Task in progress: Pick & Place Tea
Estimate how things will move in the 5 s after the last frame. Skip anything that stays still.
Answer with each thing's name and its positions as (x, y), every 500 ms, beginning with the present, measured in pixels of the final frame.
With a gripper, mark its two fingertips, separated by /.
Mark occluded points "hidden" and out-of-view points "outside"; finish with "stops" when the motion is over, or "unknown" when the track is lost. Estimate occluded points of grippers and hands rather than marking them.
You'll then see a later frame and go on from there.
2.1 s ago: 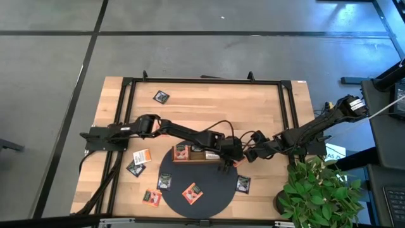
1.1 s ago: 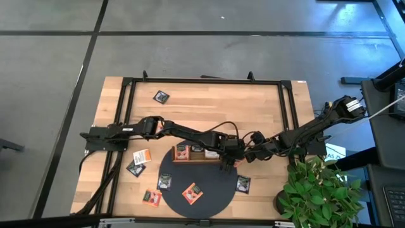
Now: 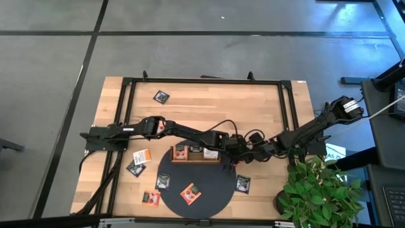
orange tea packet: (235, 160) (235, 160) (235, 160) (234, 161) (234, 161) (235, 161) (235, 159) (229, 153) (219, 144) (209, 135) (199, 136)
robot's left gripper: (241, 156)/(240, 160) (240, 152)/(239, 156) (235, 155)/(234, 159) (236, 155)/(235, 159) (236, 155)/(235, 159) (238, 155)/(237, 159) (240, 149)/(239, 154) (233, 129)/(232, 134) (212, 113)/(213, 118) (202, 128)/(201, 133) (195, 125)/(195, 130)
robot's right gripper: (241, 155)/(247, 152) (246, 151)/(252, 148) (245, 158)/(249, 154) (244, 160)/(249, 157) (241, 161)/(246, 159) (243, 161)/(246, 160) (245, 160)/(245, 159) (241, 149)/(241, 149) (242, 141)/(242, 141) (217, 133)/(217, 133) (205, 136)/(205, 136)

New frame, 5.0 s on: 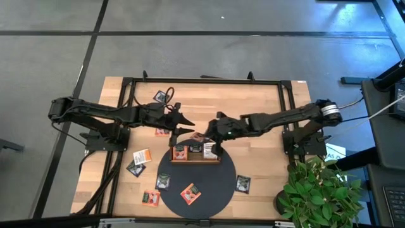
orange tea packet: (198, 137) (194, 138) (193, 138) (193, 138) (187, 140) (180, 149) (180, 150) stops
robot's left gripper: (195, 126)/(194, 131) (192, 130)/(192, 134) (193, 131)/(193, 133) (193, 134)/(193, 134) (183, 135)/(183, 135) (174, 144)/(174, 144) (176, 146)/(176, 146) (176, 146)/(176, 146) (176, 145)/(177, 148) (180, 154)/(180, 158) (175, 144)/(175, 148)
robot's right gripper: (204, 136)/(204, 136) (199, 136)/(199, 135) (199, 136)/(199, 135) (199, 136)/(199, 135) (203, 136)/(204, 131) (206, 132)/(208, 126) stops

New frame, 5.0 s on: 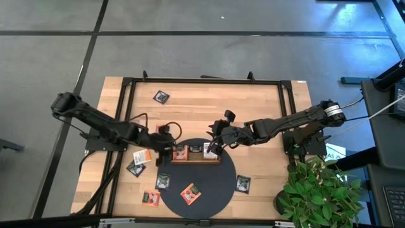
orange tea packet: (163, 130) (163, 130) (163, 130) (175, 125) (190, 117) (198, 116) (201, 115) (202, 116) (204, 116) (205, 117) (206, 125)
robot's left gripper: (177, 146)/(177, 151) (158, 127)/(160, 130) (160, 127)/(162, 130) (171, 123)/(173, 125) (185, 116)/(187, 118) (194, 113)/(196, 116) (197, 113)/(199, 115) (198, 114)/(200, 116) (198, 114)/(200, 116) (198, 113)/(200, 115) (200, 108)/(201, 111)
robot's right gripper: (207, 132)/(209, 127) (206, 133)/(208, 128) (210, 121)/(213, 117) (212, 112)/(215, 108) (208, 113)/(210, 110) (206, 114)/(211, 110) (204, 117)/(211, 114) (204, 120)/(210, 119) (204, 121)/(210, 119) (208, 118)/(209, 117) (209, 116)/(209, 116)

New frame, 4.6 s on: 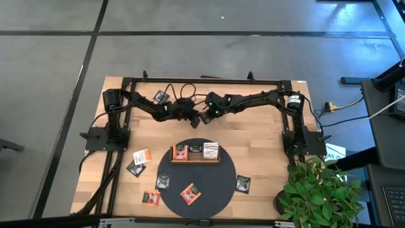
orange tea packet: (206, 117) (206, 127) (207, 137) (197, 139) (197, 140) (196, 141) (193, 142) (182, 145) (179, 150) stops
robot's left gripper: (199, 112)/(201, 115) (200, 109)/(201, 112) (202, 112)/(203, 116) (202, 126)/(201, 130) (201, 126)/(200, 130) (201, 128)/(200, 128) (197, 128)/(197, 128) (179, 135)/(179, 135) (174, 145)/(174, 145) (178, 150)/(178, 150) (179, 147)/(179, 147)
robot's right gripper: (208, 117)/(209, 117) (209, 115)/(209, 115) (205, 122)/(205, 122) (204, 128)/(204, 128) (203, 129)/(203, 129) (202, 129)/(202, 129) (203, 124)/(205, 120) (217, 121)/(220, 117) (215, 122)/(217, 119) stops

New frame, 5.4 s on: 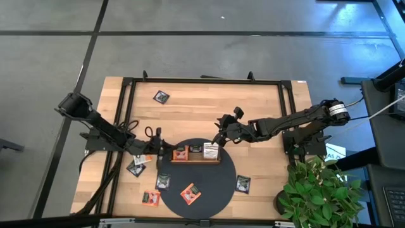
robot's left gripper: (178, 148)/(178, 148) (178, 148)/(178, 148) (177, 149)/(177, 149) (176, 153)/(176, 153) (176, 153)/(176, 153) (176, 152)/(176, 153) (176, 149)/(175, 154) (182, 151)/(181, 156) stops

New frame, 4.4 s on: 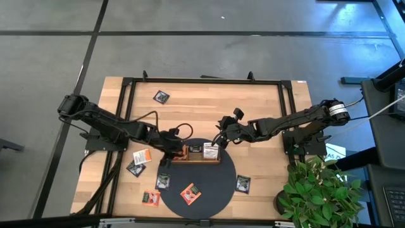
black tea packet: (161, 97) (161, 97) (161, 97) (161, 97) (161, 97) (161, 97) (161, 97) (161, 97) (176, 109) (190, 115) (196, 112)
robot's left gripper: (183, 152)/(182, 156) (180, 153)/(180, 154) (180, 153)/(180, 153) (180, 152)/(180, 153) (179, 150)/(179, 152) (177, 132)/(177, 134) (163, 98)/(164, 99) (162, 100)/(164, 100) (173, 110)/(174, 111) (188, 118)/(189, 120) (196, 112)/(196, 113)
robot's right gripper: (216, 126)/(218, 122) (216, 126)/(218, 122) (216, 126)/(218, 122) (216, 126)/(218, 122) (216, 126)/(218, 122) (216, 126)/(218, 122) (216, 126)/(218, 122) (216, 124)/(219, 120) (217, 120)/(219, 117) (213, 120)/(216, 117) (210, 113)/(213, 110)

